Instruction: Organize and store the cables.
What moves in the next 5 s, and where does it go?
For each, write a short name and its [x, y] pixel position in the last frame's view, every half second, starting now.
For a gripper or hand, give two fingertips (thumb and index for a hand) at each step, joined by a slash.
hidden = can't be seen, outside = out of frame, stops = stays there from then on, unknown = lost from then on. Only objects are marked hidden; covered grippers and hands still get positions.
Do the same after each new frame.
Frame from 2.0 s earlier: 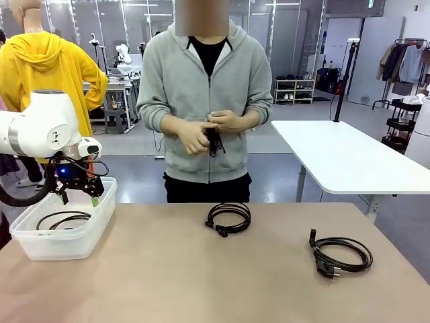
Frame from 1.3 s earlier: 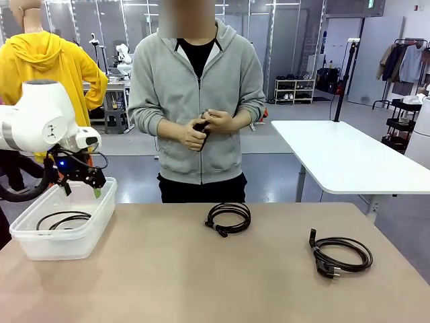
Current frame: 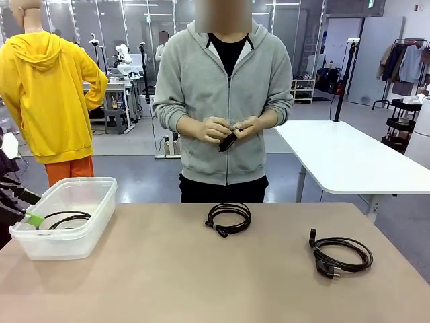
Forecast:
black coiled power cord with plug: [341, 255] [341, 255] [341, 255] [341, 255] [341, 255] [341, 255] [341, 255] [341, 255] [341, 255] [342, 253] [344, 244]
black coiled USB cable: [228, 139] [232, 136] [236, 134] [239, 135] [236, 136] [231, 140] stops
hand on the left: [231, 128]/[232, 133] [229, 131]/[233, 140] [229, 135]/[233, 145] [231, 137]/[230, 143] [230, 129]/[230, 134] [230, 127]/[233, 129] [229, 136]/[232, 139] [231, 138]/[233, 144] [233, 141]/[235, 148] [231, 138]/[232, 147] [231, 137]/[232, 148]
hand on the right: [236, 126]/[235, 133] [241, 126]/[236, 130] [242, 127]/[237, 131] [239, 129]/[238, 135] [241, 130]/[239, 135] [235, 138]/[234, 142] [235, 143]/[234, 146] [235, 144]/[235, 147] [236, 145]/[237, 149] [234, 144]/[234, 148] [233, 143]/[233, 147]
robot's right gripper: outside outside/[426, 215] [367, 210]/[346, 218] [343, 223]/[319, 229] [344, 220]/[319, 226] [342, 229]/[317, 234] [340, 248]/[312, 251] [336, 253]/[308, 254] [326, 256]/[314, 256] [319, 253]/[315, 253] [320, 244]/[314, 244]

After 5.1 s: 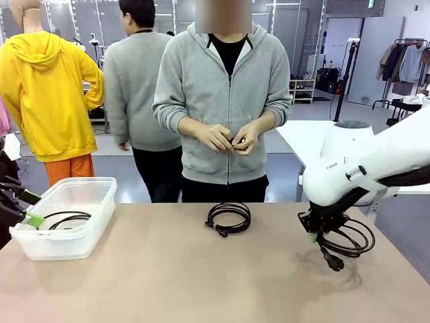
black coiled power cord with plug: [345, 242] [303, 234] [251, 246] [225, 257] [216, 262] [212, 264] stops
hand on the left: [230, 137]/[232, 149] [229, 136]/[230, 146] [227, 135]/[229, 145] [226, 132]/[228, 142] [226, 128]/[228, 136] [225, 125]/[226, 134] [225, 131]/[226, 139] [225, 136]/[227, 142] stops
hand on the right: [233, 143]/[233, 147] [232, 141]/[231, 145] [231, 140]/[231, 144] [232, 137]/[232, 143] [235, 135]/[234, 141] [235, 131]/[233, 139] [232, 134]/[229, 142] [230, 137]/[228, 145] stops
robot's left gripper: [39, 223]/[38, 202] [39, 223]/[38, 202] [39, 223]/[38, 202] [39, 223]/[38, 202] [39, 223]/[38, 202] [39, 223]/[38, 202] [59, 209]/[53, 194] [100, 191]/[82, 187] [168, 192]/[140, 194] [210, 209]/[179, 213] [212, 232]/[181, 234]
robot's right gripper: [319, 239]/[313, 239] [276, 231]/[270, 231] [222, 245]/[216, 245] [201, 258]/[195, 259] [205, 257]/[177, 257] [205, 251]/[178, 249] [227, 233]/[199, 233] [291, 225]/[270, 228] [345, 226]/[333, 237] [397, 213]/[392, 231] [424, 225]/[429, 248]

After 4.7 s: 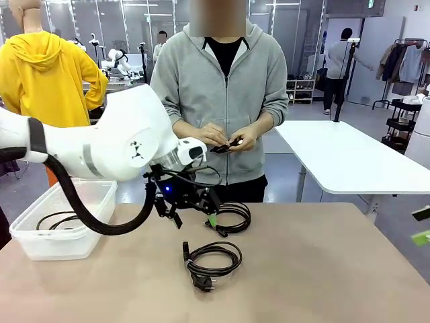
black coiled power cord with plug: [212, 264] [212, 264] [212, 264] [212, 264] [212, 264] [214, 265] [210, 245] [204, 210] [165, 194] [105, 195] [73, 193]
black coiled USB cable: [226, 146] [226, 146] [228, 145] [231, 145] [237, 145] [255, 149] [271, 165] [283, 190] [301, 232] [309, 258] [310, 260]
hand on the left: [225, 137]/[228, 143] [225, 138]/[227, 144] [226, 140]/[228, 147] [229, 144]/[230, 152] [231, 145]/[235, 152] [249, 146]/[249, 154] [251, 159]/[248, 168] [238, 180]/[233, 188] [215, 182]/[211, 187] [203, 183]/[199, 187] [199, 197]/[195, 202]
hand on the right: [230, 141]/[230, 148] [229, 140]/[229, 147] [230, 141]/[229, 148] [232, 142]/[231, 149] [240, 141]/[241, 149] [259, 144]/[258, 153] [277, 161]/[277, 169] [291, 186]/[295, 192] [315, 227]/[324, 232] [316, 231]/[325, 236] [290, 199]/[294, 204]
robot's left gripper: [213, 221]/[181, 223] [211, 237]/[180, 239] [210, 245]/[179, 248] [208, 258]/[176, 261] [202, 270]/[183, 271] [196, 268]/[183, 270] [194, 264]/[188, 265] [186, 203]/[180, 203] [153, 191]/[147, 190] [82, 188]/[77, 187] [53, 185]/[48, 184]
robot's right gripper: [413, 218]/[414, 239] [422, 225]/[427, 248] stops

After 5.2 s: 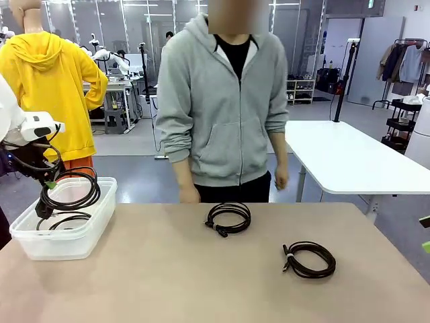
black coiled power cord with plug: [69, 192] [73, 187] [72, 197] [72, 206] [72, 212] stops
hand on the left: [197, 204]/[192, 209] [190, 205]/[185, 211] [196, 203]/[191, 209] [201, 201]/[197, 206] [205, 199]/[202, 205] [200, 200]/[196, 205] [167, 200]/[163, 205] [153, 200]/[147, 205] [147, 201]/[142, 206] [155, 201]/[150, 205] [161, 201]/[157, 205]
hand on the right: [277, 186]/[279, 190] [264, 184]/[266, 188] [269, 190]/[272, 194] [273, 196]/[277, 200] [279, 199]/[283, 204] [274, 200]/[279, 205] [240, 199]/[245, 205] [226, 200]/[231, 205] [222, 200]/[227, 205] [227, 200]/[232, 205] [233, 199]/[237, 205]
robot's left gripper: [52, 187]/[46, 185] [55, 184]/[50, 182] [61, 183]/[36, 178] [63, 182]/[36, 176] [66, 180]/[39, 175] [66, 181]/[39, 175] [66, 181]/[39, 175] [66, 181]/[39, 175] [70, 185]/[45, 180] [65, 207]/[47, 194] [61, 223]/[47, 208]
robot's right gripper: [421, 225]/[425, 248] [421, 225]/[425, 248] [421, 225]/[425, 248] [420, 225]/[425, 248] [420, 225]/[425, 247] [420, 225]/[425, 247] [420, 225]/[425, 247] [420, 225]/[425, 247] [389, 212]/[384, 226] [354, 219]/[338, 229] [327, 237]/[303, 244]

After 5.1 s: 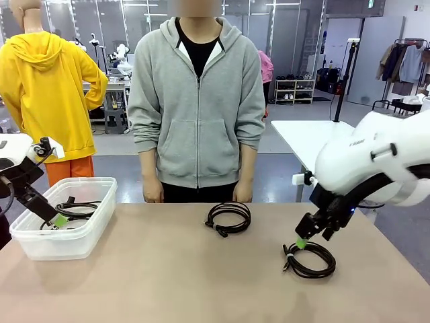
black coiled USB cable: [310, 260] [310, 260] [310, 260] [310, 260] [310, 260] [310, 260] [309, 260] [308, 257] [296, 242] [264, 240] [233, 250]
robot's right gripper: [324, 241]/[299, 248] [326, 239]/[301, 245] [316, 254]/[289, 259] [311, 257]/[281, 258] [309, 258]/[278, 258] [298, 259]/[280, 259] [292, 260]/[284, 259] [290, 257]/[284, 257] [288, 235]/[282, 235] [243, 242]/[237, 242] [202, 252]/[196, 253]

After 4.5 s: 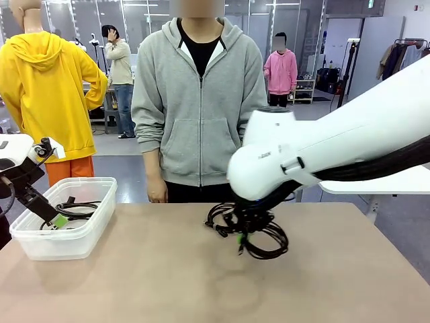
black coiled USB cable: [264, 240] [233, 250] [207, 259] [204, 266] [199, 267] [197, 268] stops
robot's left gripper: [61, 224]/[46, 208] [61, 224]/[46, 208] [61, 224]/[46, 208] [61, 224]/[46, 208] [61, 224]/[46, 208] [68, 228]/[54, 211] [88, 234]/[72, 221] [123, 240]/[101, 230] [161, 249]/[134, 245] [183, 248]/[152, 250] [186, 244]/[155, 247]
robot's right gripper: [243, 242]/[237, 242] [202, 252]/[196, 253] [187, 265]/[181, 267] [195, 265]/[172, 269] [196, 263]/[170, 267] [199, 254]/[168, 256] [228, 229]/[201, 231] [292, 228]/[272, 235] [340, 216]/[327, 224] [395, 219]/[399, 235] outside

